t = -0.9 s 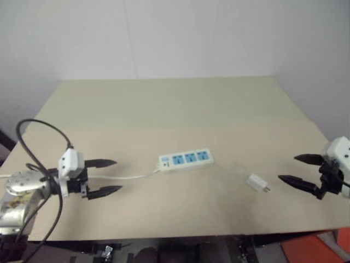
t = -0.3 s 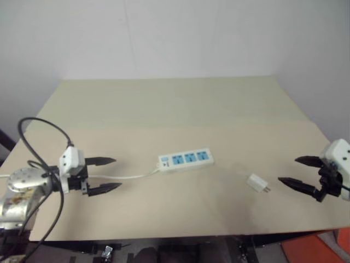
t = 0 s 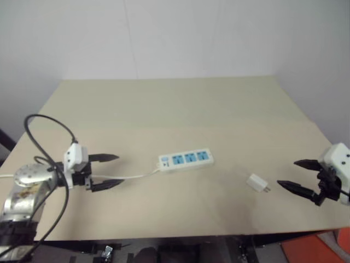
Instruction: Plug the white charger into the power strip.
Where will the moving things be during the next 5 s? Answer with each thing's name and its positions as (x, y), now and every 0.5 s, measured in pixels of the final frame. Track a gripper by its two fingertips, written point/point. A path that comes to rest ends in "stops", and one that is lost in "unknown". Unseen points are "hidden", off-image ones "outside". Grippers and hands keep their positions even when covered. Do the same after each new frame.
white power strip with blue sockets: (186, 160) (186, 160) (186, 160) (187, 160) (187, 161) (188, 162) (191, 173) (191, 174) (191, 176) stops
white charger: (258, 183) (258, 183) (258, 183) (258, 183) (258, 183) (260, 184) (260, 185) (261, 185) (261, 185) (253, 172) (193, 149)
left gripper: (119, 157)/(125, 180) (149, 149)/(152, 170) (167, 147)/(170, 168) (168, 150)/(172, 170) (169, 153)/(174, 172) (170, 156)/(176, 174) (172, 163)/(176, 184) (173, 165)/(176, 185) (173, 166)/(176, 187) stops
right gripper: (277, 181)/(294, 163) (267, 175)/(285, 158) (259, 185)/(277, 168) (258, 183)/(277, 167) (258, 181)/(277, 165) (258, 179)/(275, 162) (245, 186)/(254, 167) (246, 185)/(255, 170) (247, 183)/(255, 174) (239, 170)/(247, 164) (186, 146)/(190, 139)

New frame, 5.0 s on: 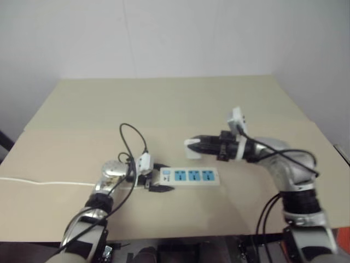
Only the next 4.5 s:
white charger: (193, 149) (180, 163) (180, 165) (179, 166) (179, 168) (179, 169) (179, 171) stops
left gripper: (171, 168)/(174, 188) (171, 171)/(174, 192) (171, 171)/(174, 192) (171, 171)/(174, 192) (171, 171)/(174, 192) (170, 172)/(174, 193) stops
right gripper: (186, 146)/(190, 139) (175, 162)/(177, 154) (175, 163)/(177, 156) (174, 165)/(176, 158) (174, 167)/(176, 159) (174, 169)/(176, 161) (174, 171)/(176, 163) (172, 173)/(173, 165) (172, 176)/(174, 165) (173, 181)/(175, 162)

